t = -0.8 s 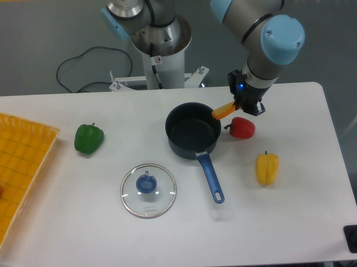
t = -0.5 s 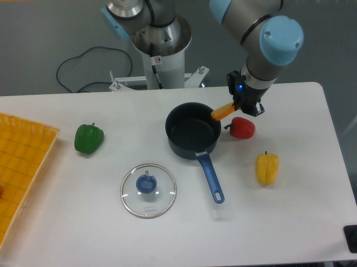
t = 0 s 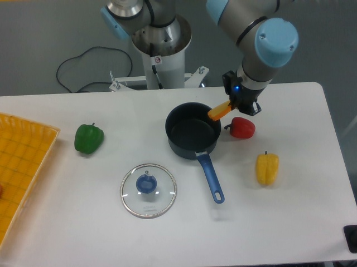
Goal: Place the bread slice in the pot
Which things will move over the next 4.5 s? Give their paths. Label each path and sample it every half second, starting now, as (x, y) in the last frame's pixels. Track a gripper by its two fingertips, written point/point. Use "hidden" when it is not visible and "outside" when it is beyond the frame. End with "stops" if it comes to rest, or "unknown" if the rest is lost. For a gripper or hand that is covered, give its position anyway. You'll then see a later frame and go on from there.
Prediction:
orange bread slice: (220, 111) (209, 111) (202, 109) (195, 108) (189, 107) (187, 108) (185, 110) (185, 112) (187, 115) (189, 119)
gripper: (234, 108)/(233, 106) (222, 108)/(220, 106) (206, 110)/(204, 108) (201, 108)/(199, 105) (199, 104)/(197, 101) (199, 104)/(197, 101) (192, 104)/(190, 101) (197, 113)/(195, 110) (202, 119)/(200, 116) (204, 127)/(201, 123)

